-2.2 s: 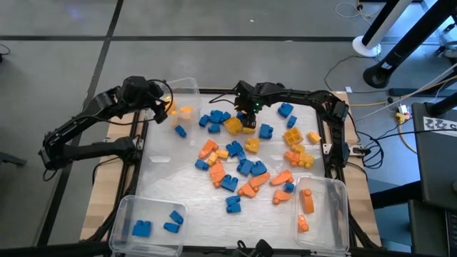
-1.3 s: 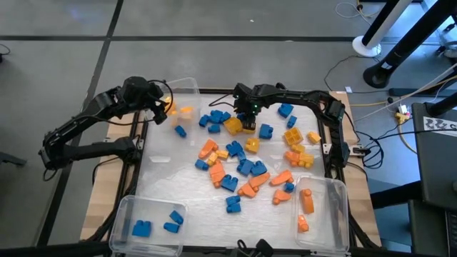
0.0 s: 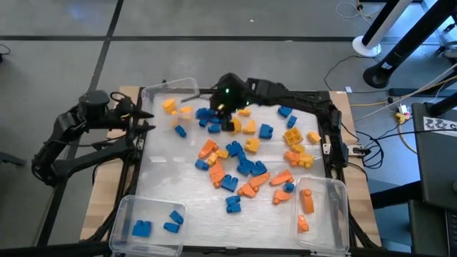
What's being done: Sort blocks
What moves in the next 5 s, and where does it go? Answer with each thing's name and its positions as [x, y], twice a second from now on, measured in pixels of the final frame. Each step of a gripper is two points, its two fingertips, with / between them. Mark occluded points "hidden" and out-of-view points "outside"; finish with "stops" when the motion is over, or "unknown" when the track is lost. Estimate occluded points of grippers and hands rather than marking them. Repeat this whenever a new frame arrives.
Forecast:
large blue block: [206, 114] [177, 166] [172, 222] [171, 226] [168, 238] [165, 244] stops
robot's left gripper: [155, 118]/[156, 127] [152, 127]/[151, 137] [153, 127]/[151, 137] [152, 127]/[151, 137] [152, 128]/[151, 137] [174, 135]/[173, 143] [199, 156]/[193, 165] [202, 158]/[197, 166] [201, 159]/[197, 168] [201, 161]/[198, 169] [200, 161]/[198, 165]
robot's right gripper: [210, 117]/[209, 112] [184, 167]/[181, 160] [178, 218]/[174, 213] [176, 218]/[170, 209] [186, 206]/[177, 195] [216, 173]/[208, 162] [230, 142]/[224, 131] [231, 120]/[227, 107] [224, 115]/[221, 102] stops

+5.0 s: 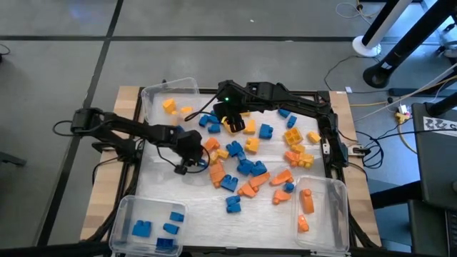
small blue block: [201, 163] [184, 163] [162, 181] [161, 200] [162, 206] [160, 210] [158, 220] [156, 228] [153, 230] stops
robot's left gripper: [200, 161]/[198, 165] [181, 161]/[178, 166] [163, 180]/[159, 185] [161, 200]/[154, 206] [163, 203]/[157, 209] [157, 209]/[150, 215] [156, 222]/[150, 227] [160, 220]/[152, 228] [160, 212]/[151, 221] [168, 183]/[162, 193] [168, 144]/[166, 155]
robot's right gripper: [223, 114]/[219, 101] [228, 117]/[225, 104] [236, 127]/[235, 115] [237, 131]/[236, 120] [233, 130]/[232, 119] [231, 130]/[230, 118] [231, 130]/[230, 119] [231, 132]/[230, 120] [231, 136]/[229, 125] [230, 147]/[227, 135] [233, 155]/[230, 144]

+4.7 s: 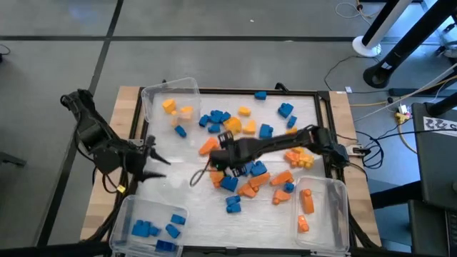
large blue block: hidden hidden hidden hidden hidden hidden [190, 173] [182, 202] [176, 226] stops
robot's left gripper: [171, 164]/[167, 175] [165, 140]/[164, 151] stops
robot's right gripper: [230, 157]/[226, 146] [234, 155]/[230, 144] [234, 155]/[231, 144] [235, 150]/[232, 141] [233, 143]/[233, 142] [220, 141]/[220, 140] [188, 171]/[187, 170] [175, 208]/[175, 207] [174, 222]/[173, 221] stops

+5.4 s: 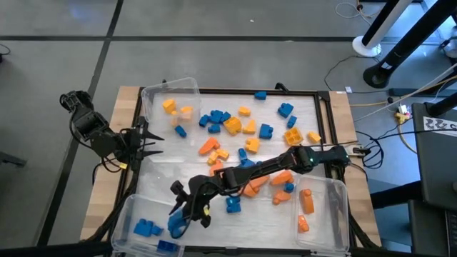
large blue block: [167, 247] [171, 243] [172, 240] [175, 237] [177, 234] [179, 228] [181, 224] stops
small blue block: [155, 230] [158, 227] [160, 226] [161, 225] [162, 224] [163, 221] stops
large blue block: [177, 222] [178, 214] [178, 211] [176, 206] [174, 202] [174, 200] [175, 203] [177, 209] [177, 213] stops
clear plastic bin: [151, 227] [153, 225] [154, 224] [155, 222] [156, 220] [158, 216] stops
large blue block: [144, 228] [146, 227] [147, 227] [148, 226] [149, 226] [151, 225] stops
small blue block: hidden [182, 215] [182, 213] [183, 210] [183, 207] [183, 202] stops
small blue block: [175, 231] [178, 226] [179, 225] [180, 222] [180, 219] [181, 214] [182, 211] stops
robot's left gripper: [165, 141]/[164, 151] [165, 141]/[164, 152] [172, 181]/[166, 191] [179, 199]/[173, 208] [173, 206]/[166, 216] [170, 204]/[165, 214] [162, 216]/[155, 225] [154, 220]/[145, 229] [157, 215]/[148, 224] [176, 182]/[171, 192] [186, 161]/[186, 169]
robot's right gripper: [175, 220]/[169, 214] [175, 211]/[171, 203] [175, 208]/[170, 200] [172, 200]/[168, 193] [171, 199]/[168, 191] [170, 200]/[166, 192] [168, 201]/[164, 193] [177, 201]/[173, 193] [184, 198]/[179, 191] [216, 166]/[212, 158] [236, 152]/[232, 145]

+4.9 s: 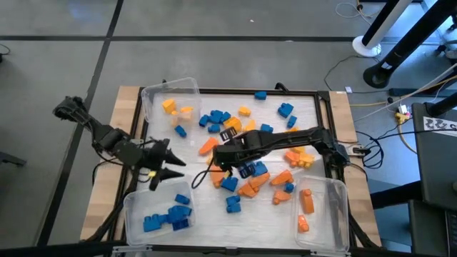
small yellow block: hidden [222, 153] hidden hidden hidden hidden hidden hidden [205, 143] [198, 131] [191, 118]
robot's left gripper: [186, 165]/[185, 174] [179, 156]/[180, 164] [178, 155]/[178, 164] [178, 155]/[177, 164] [177, 155]/[177, 164] [177, 155]/[177, 164] [176, 155]/[176, 164] [173, 152]/[173, 161] [169, 148]/[168, 157] stops
robot's right gripper: [233, 156]/[230, 149] [228, 148]/[226, 141] [223, 149]/[223, 142] [221, 154]/[221, 147] [220, 157]/[222, 146] [224, 159]/[225, 147] [224, 157]/[224, 152] [223, 158]/[224, 153] [211, 148]/[211, 142] [182, 110]/[183, 102] [182, 96]/[184, 88]

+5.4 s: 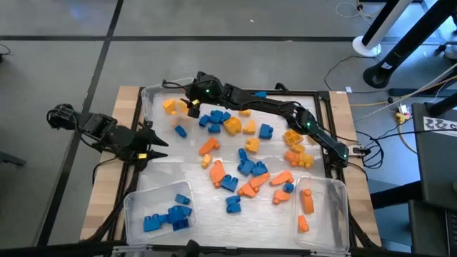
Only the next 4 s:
small yellow block: [206, 161] [206, 161] [206, 161] hidden hidden hidden [214, 152] [207, 154] [202, 155]
robot's left gripper: [169, 146]/[168, 155] [179, 151]/[177, 160] [202, 152]/[202, 161] [207, 154]/[210, 160] [203, 156]/[208, 161] [204, 156]/[209, 161] [207, 157]/[212, 161] [198, 162]/[202, 167] [193, 161]/[196, 168]
robot's right gripper: [181, 98]/[185, 86] [201, 108]/[200, 94] [234, 114]/[231, 99] [253, 122]/[249, 108] [264, 128]/[259, 115] [272, 130]/[268, 118] [274, 134]/[270, 122] [275, 138]/[270, 126] [272, 139]/[268, 127]

